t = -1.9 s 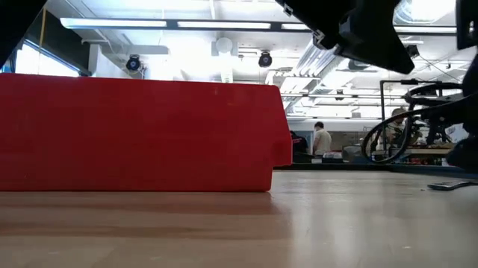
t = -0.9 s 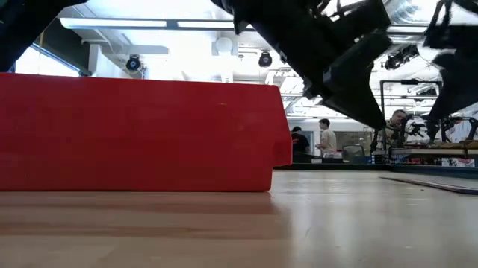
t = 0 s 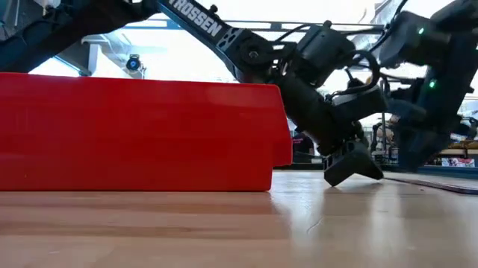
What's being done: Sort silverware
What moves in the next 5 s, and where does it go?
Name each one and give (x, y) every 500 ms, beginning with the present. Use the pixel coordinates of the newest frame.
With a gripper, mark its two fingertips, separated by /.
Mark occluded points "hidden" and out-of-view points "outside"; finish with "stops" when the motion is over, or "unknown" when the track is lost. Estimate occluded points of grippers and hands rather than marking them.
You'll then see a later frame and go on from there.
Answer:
iridescent table knife: (436, 185) (433, 186) (431, 186) (429, 185) (421, 184) (415, 184) (410, 183) (406, 183) (405, 183) (405, 183) (411, 186)
robot's left gripper: (381, 180)/(381, 180) (377, 185)/(377, 185) (377, 187)/(377, 187) (378, 186)/(378, 186) (377, 192)/(377, 192) (377, 199)/(377, 199) (357, 184)/(357, 184) (356, 205)/(356, 205) (359, 198)/(359, 198) (339, 194)/(339, 194) (358, 193)/(358, 193)
robot's right gripper: (401, 168)/(410, 170) (383, 174)/(394, 179) (394, 177)/(405, 183) (390, 164)/(401, 171) (381, 184)/(393, 191) (367, 180)/(378, 188) (374, 182)/(385, 191) (378, 185)/(387, 194) (374, 181)/(382, 191) (376, 182)/(384, 192) (368, 179)/(374, 190)

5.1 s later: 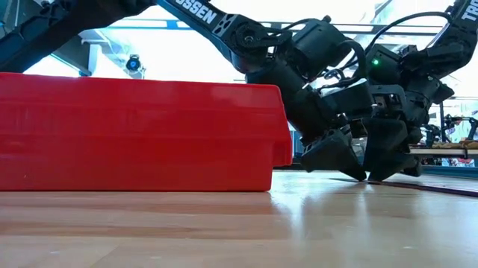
iridescent table knife: (412, 186) (408, 186) (408, 186) (408, 186) (382, 185) (350, 184) (325, 183) (313, 182) (306, 182) (317, 183) (315, 183)
robot's left gripper: (359, 192)/(359, 192) (329, 178)/(329, 178) (349, 193)/(349, 193) (338, 183)/(338, 183) (322, 193)/(322, 193) (326, 204)/(326, 204) (337, 207)/(337, 207) (321, 184)/(321, 184) (328, 195)/(328, 195) (322, 189)/(322, 189) (319, 193)/(319, 193)
robot's right gripper: (367, 178)/(373, 189) (362, 180)/(368, 190) (359, 177)/(364, 188) (361, 179)/(367, 189) (372, 181)/(374, 191) (362, 177)/(368, 188) (351, 178)/(356, 189) (369, 174)/(380, 182) (345, 172)/(354, 179) (362, 171)/(372, 180) (347, 175)/(358, 182)

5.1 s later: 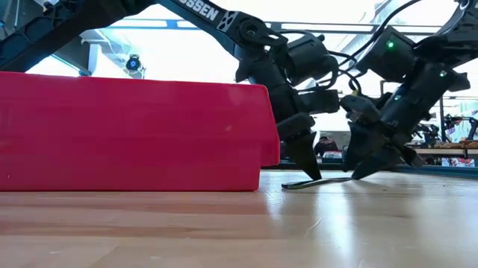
iridescent table knife: (315, 183) (314, 182) (311, 183) (350, 185) (390, 187) (412, 186) (409, 184) (406, 183) (403, 184) (400, 186) (400, 187)
robot's left gripper: (324, 192)/(324, 192) (326, 190)/(326, 190) (305, 190)/(305, 190) (346, 188)/(346, 188) (353, 182)/(353, 182) (368, 189)/(368, 189) (371, 197)/(371, 197) (368, 194)/(368, 194) (329, 179)/(329, 179) (347, 197)/(347, 197) (362, 203)/(362, 203)
robot's right gripper: (344, 177)/(354, 183) (338, 171)/(347, 178) (341, 173)/(348, 178) (342, 174)/(348, 177) (353, 166)/(360, 172) (368, 178)/(377, 186) (361, 175)/(370, 186) (363, 175)/(371, 186) (370, 177)/(378, 189) stops

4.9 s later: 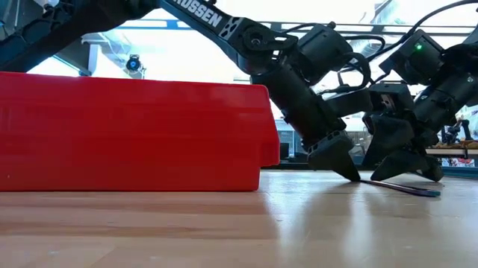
iridescent table knife: (399, 188) (403, 187) (414, 187) (414, 186) (415, 185) (415, 183) (415, 182) (410, 179) (369, 142) (302, 57) (237, 14)
robot's left gripper: (359, 204)/(359, 204) (353, 206)/(353, 206) (362, 205)/(362, 205) (363, 201)/(363, 201) (354, 204)/(354, 204) (363, 206)/(363, 206) (367, 203)/(367, 203) (358, 179)/(358, 179) (306, 30)/(306, 30) outside outside
robot's right gripper: (368, 177)/(376, 188) (366, 173)/(375, 184) (367, 180)/(378, 190) (364, 178)/(374, 189) (373, 168)/(383, 180) (369, 178)/(381, 190) (368, 179)/(377, 190) (374, 186)/(374, 186) (332, 133)/(332, 133) (286, 13)/(286, 14) outside

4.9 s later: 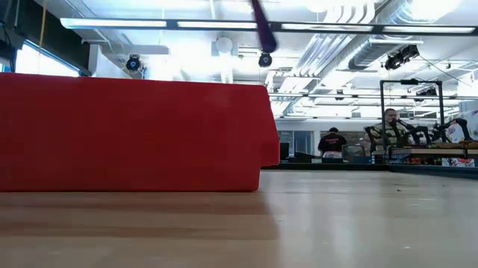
red plastic bin: (132, 134) (132, 134) (143, 135) (157, 136) (171, 137) (156, 137) (133, 137) (123, 137) (129, 137) (136, 137) (140, 137)
iridescent table knife: (254, 2) (172, 62) hidden hidden hidden hidden hidden hidden hidden hidden hidden
robot's left gripper: outside outside outside outside outside outside outside outside outside (21, 173)/(21, 173) outside
robot's right gripper: outside (151, 12)/(151, 12) (126, 110)/(126, 110) (110, 83)/(116, 88) (267, 24)/(259, 37) (371, 163)/(361, 161) (293, 183)/(292, 181) (291, 178)/(292, 175) (333, 181)/(331, 176) (329, 179)/(327, 174) (363, 93)/(360, 93)

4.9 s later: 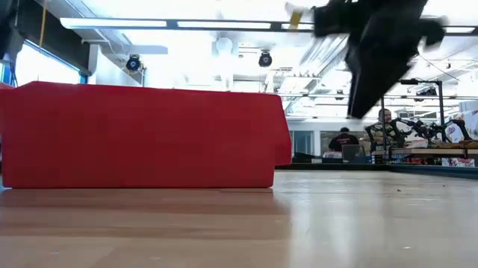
robot's left gripper: outside outside (75, 15)/(75, 15) (85, 63)/(85, 63) (79, 52)/(79, 52) (81, 19)/(81, 19) (96, 54)/(96, 54) (110, 72)/(110, 72) (110, 74)/(110, 74) (110, 76)/(110, 76) (109, 81)/(109, 81)
robot's right gripper: (353, 123)/(350, 121) (406, 10)/(402, 19) (404, 61)/(399, 74) (357, 76)/(354, 88) (355, 80)/(352, 91) (357, 86)/(353, 96) (362, 83)/(356, 93) (371, 107)/(368, 118) (387, 77)/(378, 89) (395, 29)/(383, 44) (384, 56)/(375, 63)

